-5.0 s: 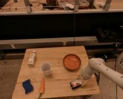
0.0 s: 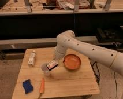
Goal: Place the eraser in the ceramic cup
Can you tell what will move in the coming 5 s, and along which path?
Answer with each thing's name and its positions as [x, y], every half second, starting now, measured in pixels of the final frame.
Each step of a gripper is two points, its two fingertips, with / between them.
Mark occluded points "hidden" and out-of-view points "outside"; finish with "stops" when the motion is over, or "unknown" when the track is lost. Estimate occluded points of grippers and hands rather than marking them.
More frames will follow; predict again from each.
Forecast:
boxed eraser: [52, 65] [52, 65] [51, 65] [51, 65] [50, 65] [49, 65] [49, 65] [48, 65] [48, 65] [47, 65] [47, 65]
robot's right gripper: [56, 61]/[55, 61] [54, 61]/[54, 61] [53, 61]/[53, 61] [52, 61]/[52, 61] [52, 61]/[51, 61] [51, 61]/[51, 61] [51, 61]/[50, 61] stops

